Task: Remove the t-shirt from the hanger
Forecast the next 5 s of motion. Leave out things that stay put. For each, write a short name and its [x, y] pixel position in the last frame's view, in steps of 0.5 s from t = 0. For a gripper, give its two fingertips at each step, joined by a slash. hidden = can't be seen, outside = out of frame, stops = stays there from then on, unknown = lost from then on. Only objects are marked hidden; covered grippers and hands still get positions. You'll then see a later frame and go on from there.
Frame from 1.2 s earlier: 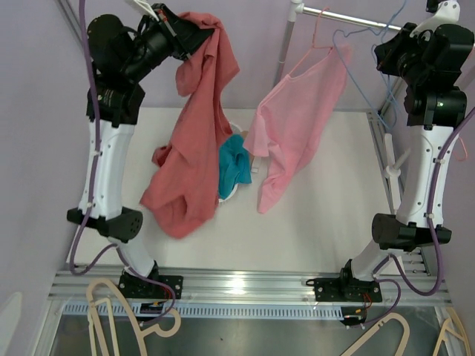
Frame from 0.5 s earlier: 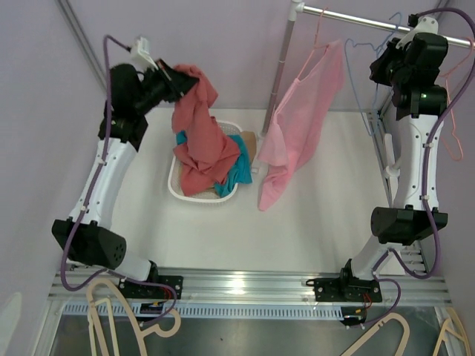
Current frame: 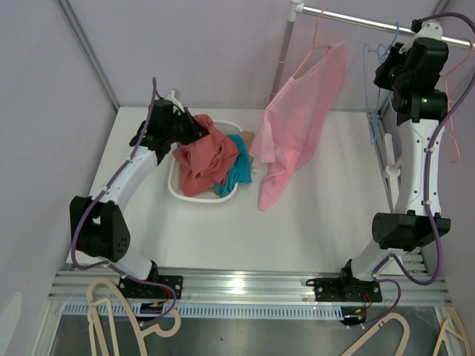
pink t-shirt: [298, 122] [298, 123] [297, 123] [296, 123] [302, 126] [301, 120] [305, 119] [294, 139] [291, 137] [296, 138] [303, 141]
pink wire hanger: [307, 68] [307, 68] [307, 68] [307, 68] [312, 70] [314, 68] [327, 69] [312, 79] [305, 81] [313, 83] [321, 87]
robot's left gripper: [208, 133]/[208, 133] [208, 161]/[217, 155] [196, 158]/[217, 149] [184, 133]/[211, 132] [189, 136]/[217, 137] [201, 134]/[230, 140] [236, 145]/[264, 163] [272, 170]/[297, 200] [295, 186]/[296, 188] [302, 211]/[302, 211] [311, 239]/[311, 239]
robot's right gripper: [379, 70]/[381, 71] [360, 64]/[385, 70] [311, 60]/[332, 65] [299, 59]/[319, 65] [309, 59]/[310, 59] [311, 52]/[311, 52] [321, 48]/[321, 48] [308, 69]/[308, 69] [300, 72]/[300, 72] [320, 57]/[320, 57] [327, 49]/[327, 49]

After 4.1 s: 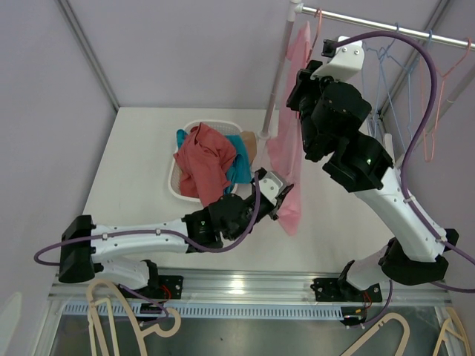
pink t-shirt: [291, 136] [297, 139] [303, 142] [308, 145] [295, 143] [264, 128] [229, 120] [216, 151] [211, 170] [212, 174] [212, 174]
pink wire hanger: [306, 80] [314, 84] [322, 87] [332, 95] [350, 121] [354, 104] [356, 85] [351, 71] [347, 67] [340, 75] [337, 76]
blue wire hanger: [376, 81] [376, 81] [376, 81] [375, 81] [373, 78] [371, 77] [369, 76] [367, 75] [370, 77] [376, 82] [373, 84]
robot's left gripper: [293, 185]/[293, 185] [303, 218]/[303, 218] [313, 241]/[313, 241] [295, 174]/[295, 174] [272, 118]/[272, 118] [250, 113]/[250, 113] [193, 44]/[193, 44] [189, 76]/[189, 76] [204, 143]/[204, 143] [200, 153]/[218, 147] [176, 123]/[200, 114]
robot's right gripper: [301, 72]/[301, 72] [324, 52]/[324, 52] [327, 51]/[327, 51] [329, 72]/[329, 72] [337, 110]/[337, 110] [355, 106]/[355, 106] [355, 69]/[355, 69] [349, 50]/[349, 50] [344, 51]/[344, 51] [337, 66]/[337, 66] [334, 53]/[363, 60]

